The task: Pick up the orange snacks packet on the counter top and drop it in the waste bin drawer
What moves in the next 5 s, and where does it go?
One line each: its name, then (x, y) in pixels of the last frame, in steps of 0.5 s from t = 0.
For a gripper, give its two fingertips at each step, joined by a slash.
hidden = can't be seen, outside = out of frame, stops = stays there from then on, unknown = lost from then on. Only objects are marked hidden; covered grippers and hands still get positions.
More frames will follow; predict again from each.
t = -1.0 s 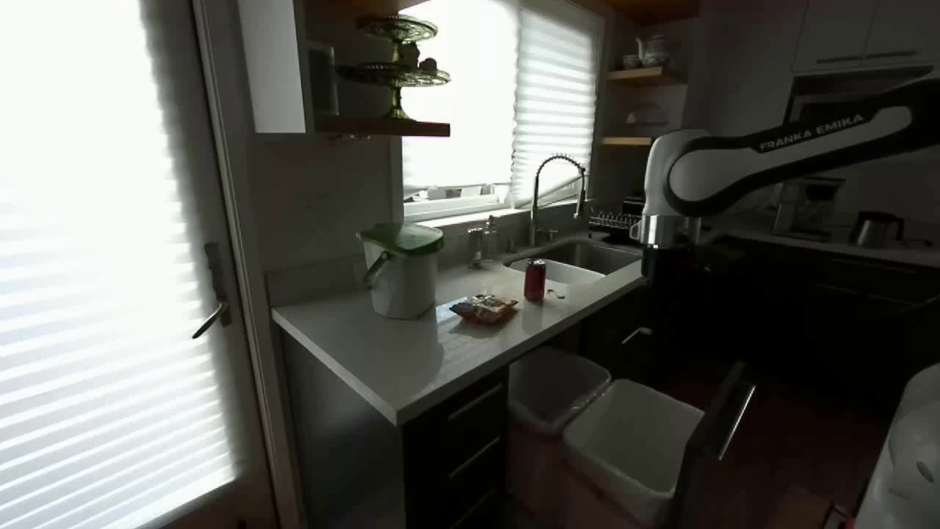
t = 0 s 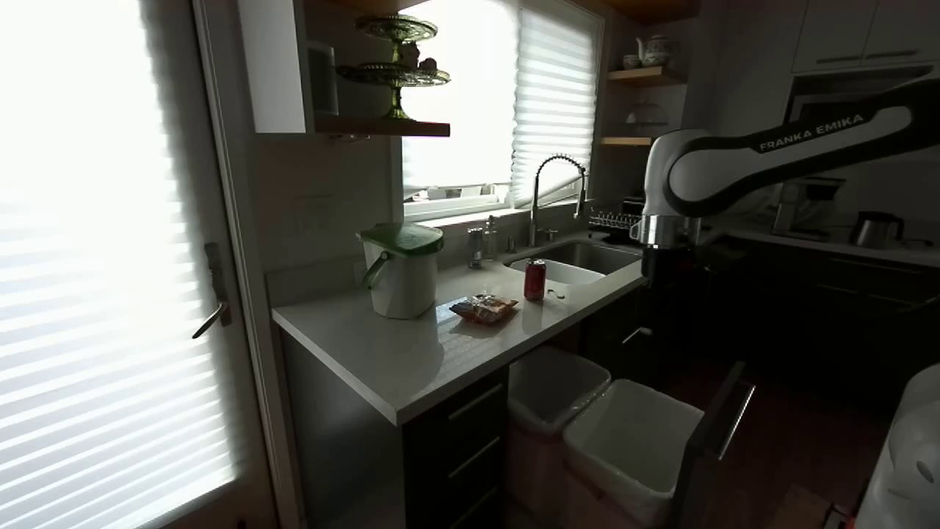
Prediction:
orange snack packet: (485, 309) (485, 309) (485, 309) (485, 309) (485, 309) (485, 309) (485, 309) (486, 310) (495, 311) (503, 305) (535, 297)
gripper: (668, 336)/(650, 348) (635, 310)/(606, 317) (573, 278)/(537, 278) (556, 273)/(521, 270) (548, 278)/(513, 274) (518, 296)/(487, 288) (506, 301)/(479, 290) (502, 310)/(476, 300) (501, 316)/(490, 313) (505, 308)/(505, 308) (532, 298)/(531, 298)

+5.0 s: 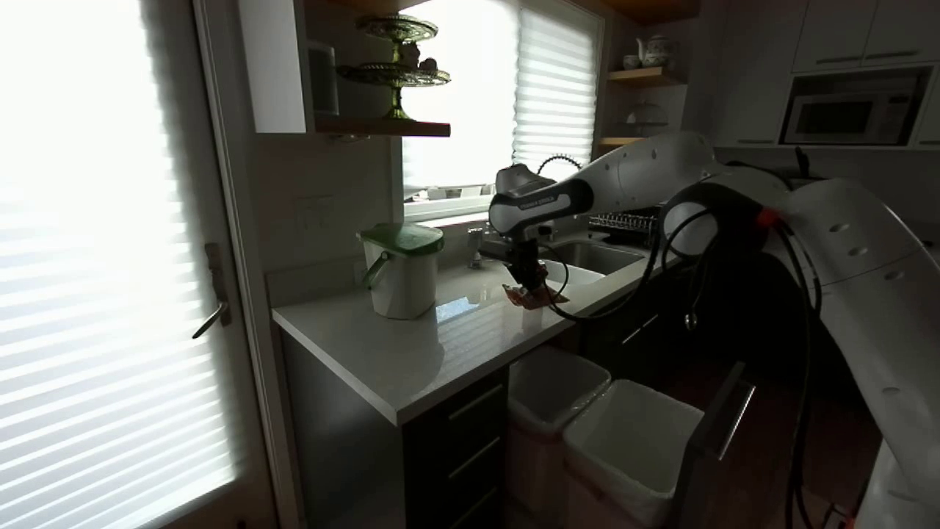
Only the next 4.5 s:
orange snack packet: (535, 297) (584, 326) (636, 373) (644, 399) (643, 421) (636, 433) hidden hidden hidden hidden
gripper: (532, 298)/(531, 298) (579, 325)/(579, 325) (631, 373)/(631, 373) (643, 403)/(643, 403) (637, 416)/(637, 415) (631, 415)/(630, 405) (624, 402)/(622, 384) (608, 366)/(596, 348) (597, 318)/(573, 303) (609, 284)/(577, 276)

